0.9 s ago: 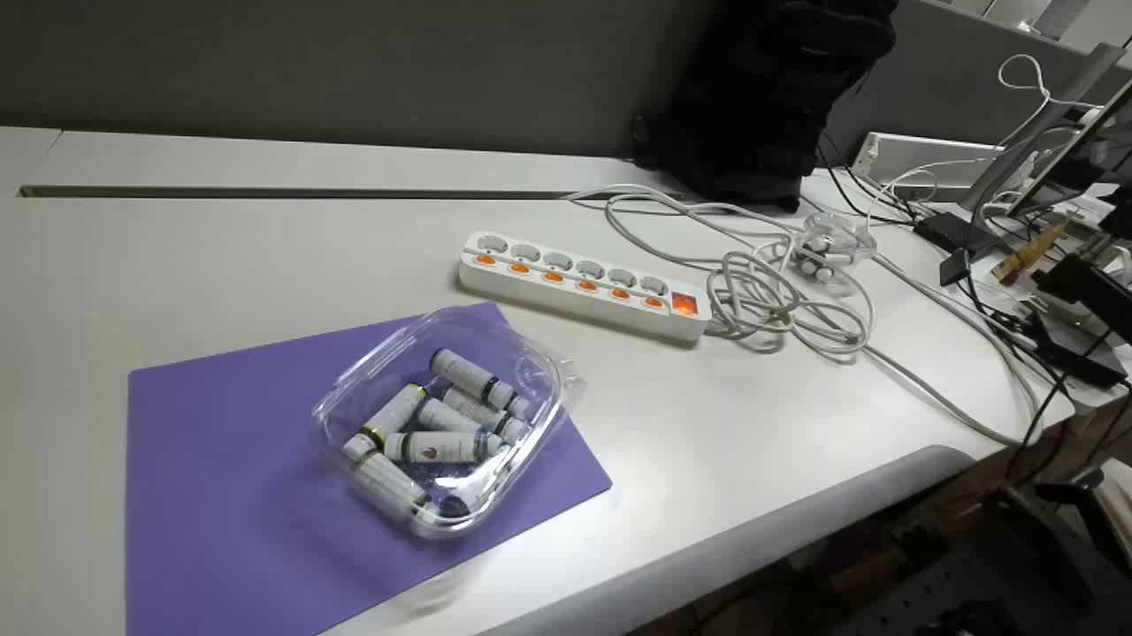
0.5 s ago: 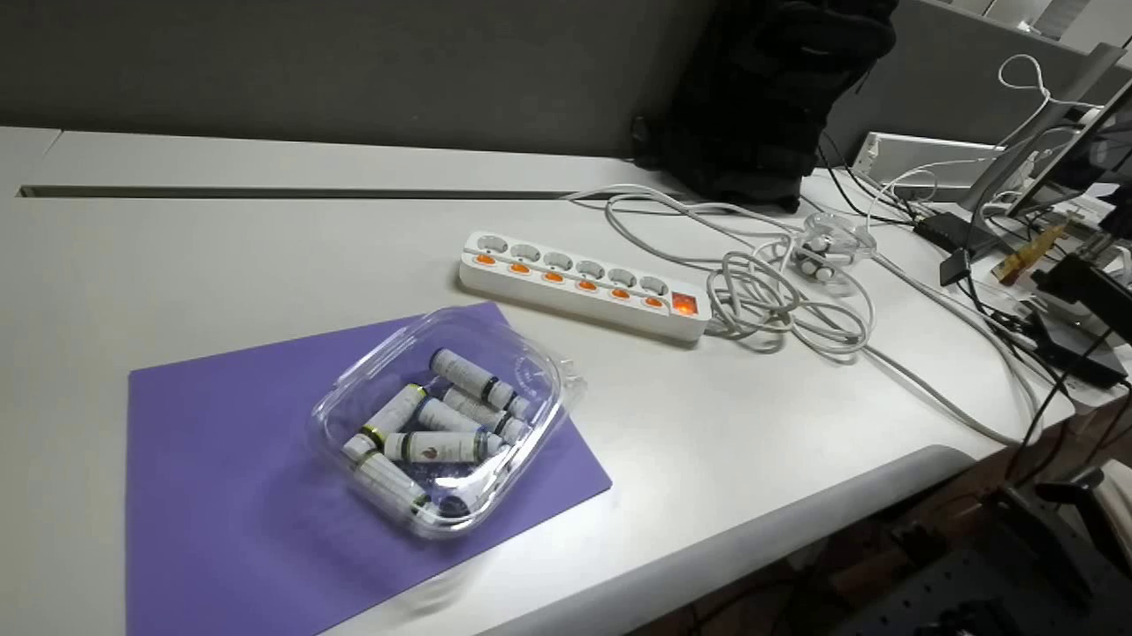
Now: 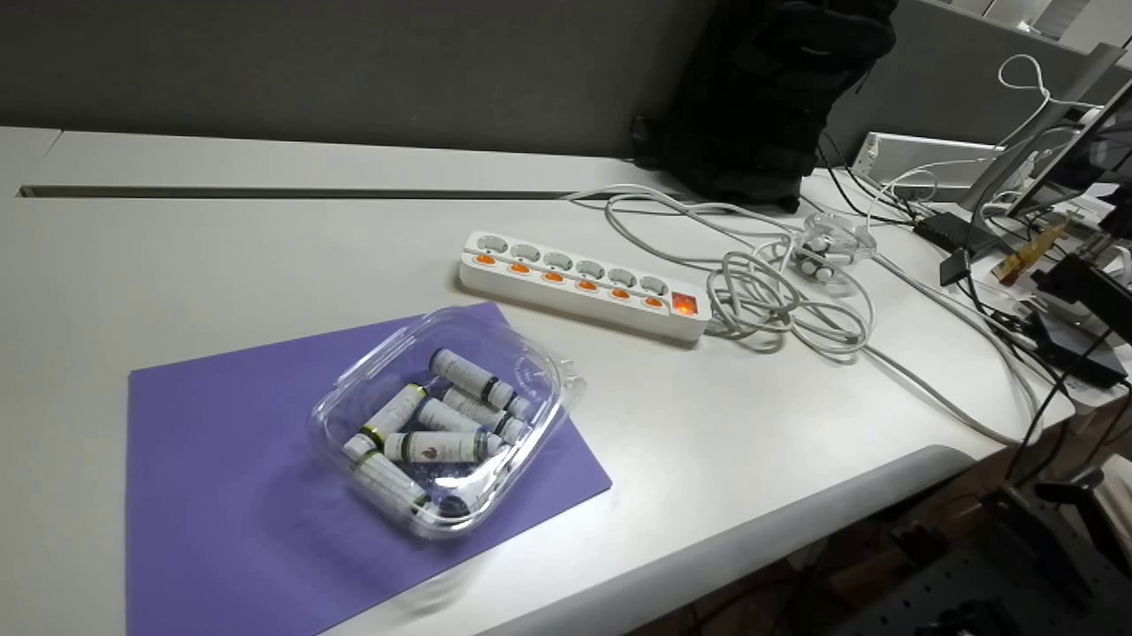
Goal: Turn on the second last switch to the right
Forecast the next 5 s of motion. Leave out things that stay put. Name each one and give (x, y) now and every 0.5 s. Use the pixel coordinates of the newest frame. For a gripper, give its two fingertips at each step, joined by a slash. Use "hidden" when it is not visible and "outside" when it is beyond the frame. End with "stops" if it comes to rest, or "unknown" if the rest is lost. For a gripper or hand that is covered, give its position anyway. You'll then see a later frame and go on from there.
black robot gripper: outside outside (909, 228)/(983, 217) (772, 260)/(848, 247) (725, 290)/(803, 276) (696, 272)/(773, 262) (668, 265)/(730, 260) (640, 275)/(667, 273) (624, 284)/(631, 284) (616, 288)/(624, 288) (608, 290)/(615, 290)

